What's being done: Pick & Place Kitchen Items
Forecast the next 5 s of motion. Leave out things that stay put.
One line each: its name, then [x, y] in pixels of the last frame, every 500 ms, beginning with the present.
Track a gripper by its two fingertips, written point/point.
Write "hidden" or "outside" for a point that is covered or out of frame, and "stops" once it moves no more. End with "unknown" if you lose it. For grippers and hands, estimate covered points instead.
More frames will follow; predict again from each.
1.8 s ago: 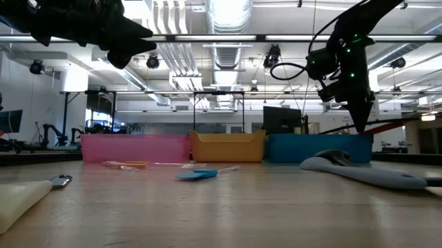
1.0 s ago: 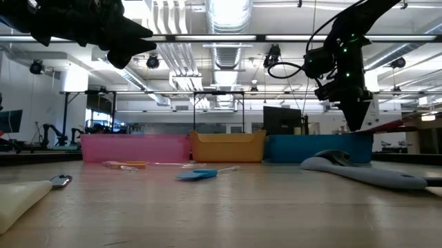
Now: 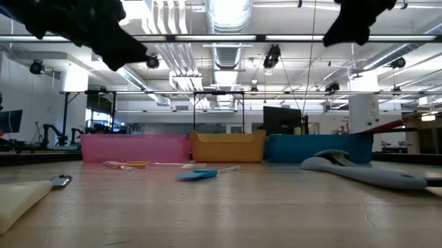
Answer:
orange silicone utensil with clear handle: [162, 164] [162, 164] [162, 164] [162, 164] [162, 164] [162, 164] [161, 163] [167, 154] [198, 122] [227, 95] [232, 109]
robot's left gripper: [149, 60]/[146, 52] [141, 106]/[137, 105] [145, 125]/[145, 125] [135, 146]/[135, 148] [133, 153]/[134, 156] [131, 163]/[131, 167] [131, 173]/[130, 177] [137, 167]/[137, 167] [176, 127]/[176, 128] [218, 97]/[218, 98] [215, 116]/[215, 116]
robot's right gripper: [324, 41]/[324, 45] [316, 28]/[315, 30] stops

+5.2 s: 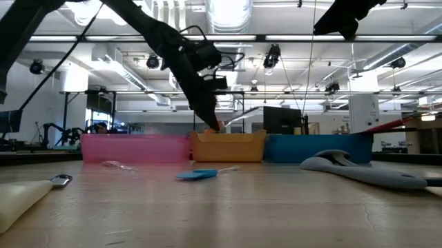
orange silicone utensil with clear handle: [232, 121] [231, 143] hidden hidden hidden hidden hidden hidden hidden hidden hidden
robot's left gripper: [215, 129]/[216, 129] [214, 148]/[214, 149] [211, 148]/[212, 149] [207, 126]/[209, 126] [195, 86]/[198, 84] [195, 31]/[194, 26] [137, 0]/outside [116, 49]/[94, 42] [89, 104]/[57, 101] [79, 104]/outside [75, 134]/outside

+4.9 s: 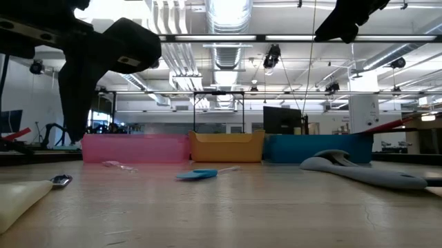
cream-handled metal spatula: [29, 195] [29, 195] [30, 197] [91, 108] [120, 19] [123, 14] [135, 17] [145, 27] [168, 41] [178, 29] [172, 31]
robot's left gripper: [75, 131]/outside [66, 196]/outside [48, 203]/[22, 209] [99, 109]/[82, 111] [152, 6]/[145, 7] outside [159, 0]/[158, 1] [163, 18]/[162, 19] [181, 29]/[181, 31] outside [165, 2]/[165, 1]
robot's right gripper: [316, 35]/[315, 40] [316, 34]/[315, 40] [316, 34]/[315, 39] [316, 36]/[315, 38] [316, 36]/[315, 38] [316, 35]/[315, 39] [309, 30]/[309, 36] [300, 24]/[300, 26] [297, 36]/[297, 36] [276, 33]/[274, 37] [237, 18]/[233, 23]

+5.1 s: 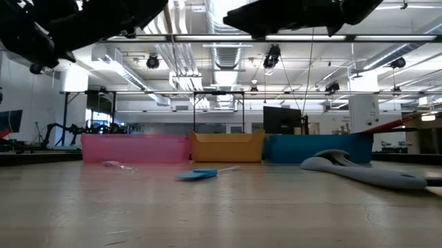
cream-handled metal spatula: [171, 32] [183, 31] [183, 31] [183, 30] [188, 28] [203, 27] [224, 36] [248, 51] [272, 67] [281, 73] [280, 73]
robot's left gripper: [167, 2]/[168, 1] [180, 5]/[181, 3] [180, 3]/[181, 1] [180, 0]/outside [180, 0]/outside [180, 2]/outside [195, 18]/[196, 13] [225, 49]/[226, 46] [243, 60]/[245, 57] [248, 59]/[250, 56] [248, 58]/[249, 57]
robot's right gripper: [228, 15]/[224, 20] [194, 15]/[196, 22] [178, 20]/[181, 24] [178, 17]/[179, 19] [178, 18]/[179, 18] [188, 31]/[188, 32] [254, 55]/[254, 56] [280, 69]/[280, 70] [278, 71]/[277, 72] [273, 72]/[272, 73] [271, 72]/[271, 73]

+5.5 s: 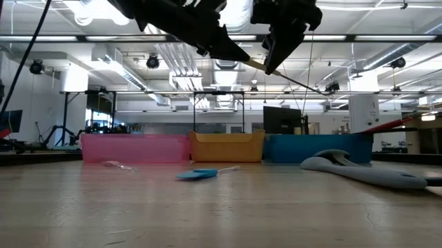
cream-handled metal spatula: [278, 74] [225, 78] [171, 82] [144, 96] [140, 114] [138, 133] [131, 138] hidden hidden hidden hidden
robot's left gripper: [245, 59]/[246, 59] [206, 59]/[207, 60] [150, 64]/[151, 65] [123, 79]/[123, 80] [124, 96]/[125, 96] [123, 122]/[125, 121] [113, 138]/[114, 138] [108, 154]/[110, 154] [107, 150]/[112, 150] [114, 123]/[121, 120] [130, 95]/[133, 84]
robot's right gripper: [270, 71]/[269, 72] [271, 69]/[267, 74] [271, 69]/[268, 74] [264, 67]/[262, 70] stops

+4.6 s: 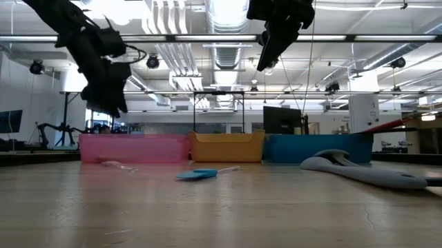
blue spatula with clear handle: [207, 173] [207, 173] [207, 173] [207, 173] [207, 173] [207, 173] [204, 173] [228, 148] [246, 113] [232, 89] [224, 84]
robot's left gripper: [117, 117]/[124, 113] [132, 92]/[133, 80] [142, 84]/[142, 73] [157, 69]/[162, 60] stops
robot's right gripper: [262, 66]/[260, 69] [263, 66]/[259, 70] [255, 55]/[251, 61] [236, 74]/[225, 77] [230, 131]/[210, 130] [213, 170]/[197, 167] [208, 185]/[196, 182] [222, 178]/[218, 178] [240, 108]/[236, 108] [235, 91]/[234, 91] [215, 79]/[215, 80]

